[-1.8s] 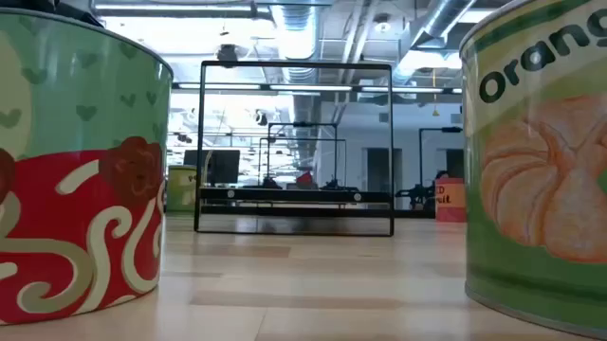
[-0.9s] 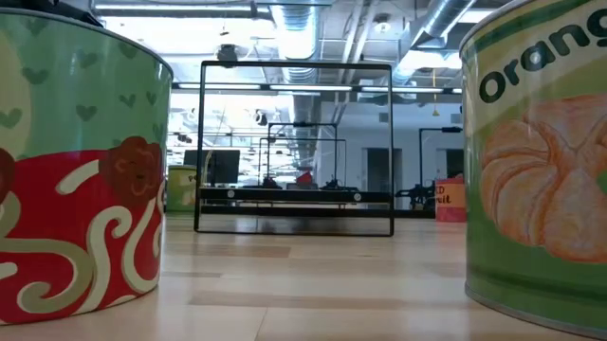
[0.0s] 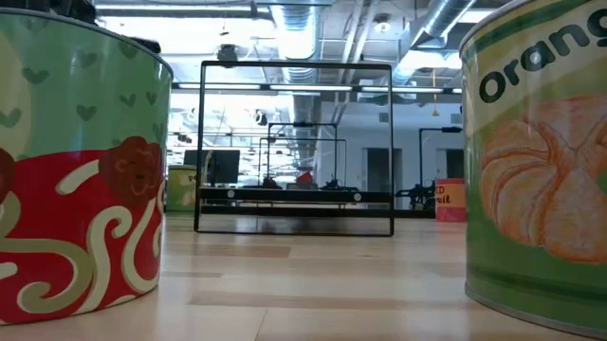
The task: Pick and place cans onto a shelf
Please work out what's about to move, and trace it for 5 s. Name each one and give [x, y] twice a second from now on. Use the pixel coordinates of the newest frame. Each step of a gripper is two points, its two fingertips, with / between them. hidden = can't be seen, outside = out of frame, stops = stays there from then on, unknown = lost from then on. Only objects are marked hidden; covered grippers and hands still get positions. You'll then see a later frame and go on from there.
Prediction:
green pears can: [181, 189] [181, 189] [181, 189] [181, 189] [181, 189] [181, 189] [181, 189] [184, 189] [199, 161] [231, 158] [262, 154]
robot's left gripper: [159, 47]/[159, 47] outside [194, 41]/[194, 41] [196, 97]/[196, 97] [190, 147]/[192, 148] [190, 168]/[192, 169] [191, 173]/[192, 174] [191, 170]/[191, 170] [205, 133]/[205, 133] [259, 94]/[259, 94] [299, 120]/[299, 120]

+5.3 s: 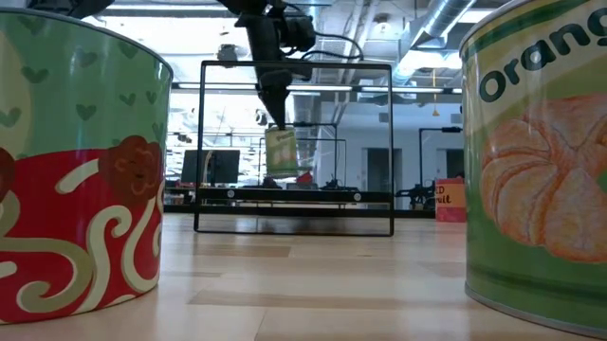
green pears can: [281, 152] [277, 158] [273, 164] [270, 168] stops
robot's left gripper: [279, 128]/[279, 128] [275, 142]/[275, 142] [272, 145]/[272, 145] [272, 145]/[272, 145] [274, 136]/[275, 136] [282, 84]/[282, 84] [225, 61]/[225, 61] [217, 81]/[217, 81] [223, 95]/[223, 95] stops
robot's right gripper: [462, 114]/[462, 115] [462, 113]/[461, 114] [462, 113]/[461, 114] [462, 113]/[461, 114] [462, 113]/[461, 114] [462, 113]/[461, 114] [462, 113]/[461, 114] [461, 106]/[461, 107] [466, 57]/[465, 58] [458, 40]/[457, 40] [430, 31]/[430, 31]

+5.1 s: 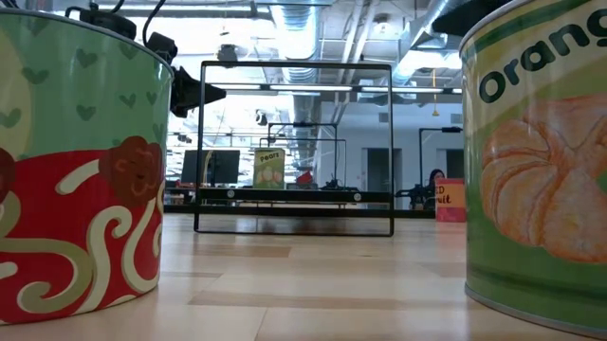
green oranges can: hidden hidden hidden hidden hidden hidden [366, 122] [308, 141] [266, 163] stops
robot's right gripper: [435, 22]/[435, 23] [519, 87]/[520, 93] [553, 144]/[556, 145] [555, 165]/[557, 162] [543, 163]/[543, 162] [476, 115]/[476, 115] [364, 91]/[364, 91] [293, 128]/[293, 128] [274, 143]/[274, 143] [273, 143]/[272, 141] [275, 127]/[274, 126]

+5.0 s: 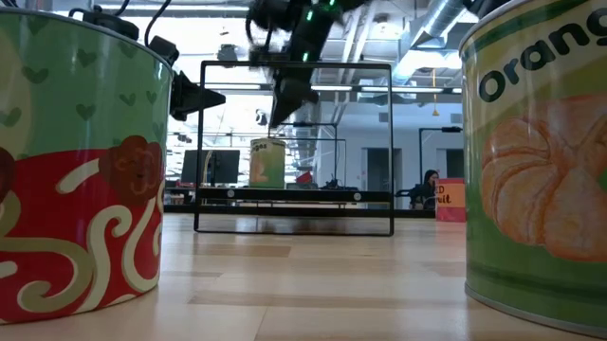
robot's left gripper: [225, 100]/[225, 100] [225, 104]/[225, 104] [226, 104]/[226, 104] [224, 120]/[224, 120] [232, 159]/[232, 159] [249, 172]/[249, 172] [236, 164]/[236, 164] [251, 171]/[251, 171] [256, 169]/[256, 169] [251, 152]/[251, 152] [236, 127]/[236, 127]
robot's right gripper: [275, 127]/[274, 126] [291, 132]/[291, 132] [279, 137]/[279, 137] [282, 127]/[282, 127] [318, 110]/[318, 110] [335, 90]/[335, 90] [334, 91]/[334, 91] [329, 86]/[329, 86] [329, 86]/[329, 86] [328, 93]/[328, 93] [326, 85]/[326, 85]

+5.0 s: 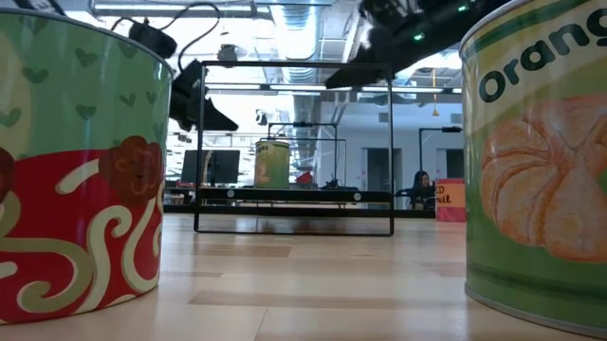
robot's left gripper: [236, 127]/[236, 127] [229, 119]/[229, 119] [229, 118]/[229, 118] [234, 104]/[234, 104] [234, 103]/[234, 103] [235, 102]/[235, 102] [235, 102]/[235, 102] [235, 99]/[235, 99] [235, 100]/[235, 100] [233, 109]/[233, 109] [233, 111]/[233, 111]
robot's right gripper: [326, 85]/[326, 85] [391, 50]/[391, 50] [536, 57]/[535, 58] outside outside outside outside outside outside [541, 53]/[541, 53] [366, 79]/[366, 79]

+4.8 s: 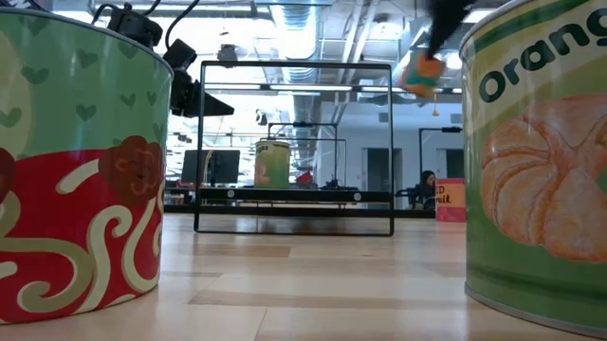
short teal and orange can: [422, 75] [319, 127] [274, 150] [269, 161] [269, 167] [266, 167] [264, 170] [267, 174] stops
robot's left gripper: [233, 110]/[233, 110] [232, 115]/[232, 115] [231, 117]/[231, 117] [231, 117]/[231, 117] [231, 117]/[231, 117] [231, 117]/[231, 117] [231, 118]/[231, 118] [231, 118]/[231, 118] [231, 122]/[231, 122] [234, 117]/[234, 117] [235, 135]/[235, 135]
robot's right gripper: [426, 61]/[426, 61] [329, 119]/[328, 119] [286, 142]/[286, 141] [278, 155]/[278, 155] [278, 156]/[277, 155] [275, 155]/[273, 153] [270, 152]/[268, 150] [271, 152]/[269, 148] [307, 92]/[307, 92] [347, 74]/[347, 74] [354, 84]/[354, 84]

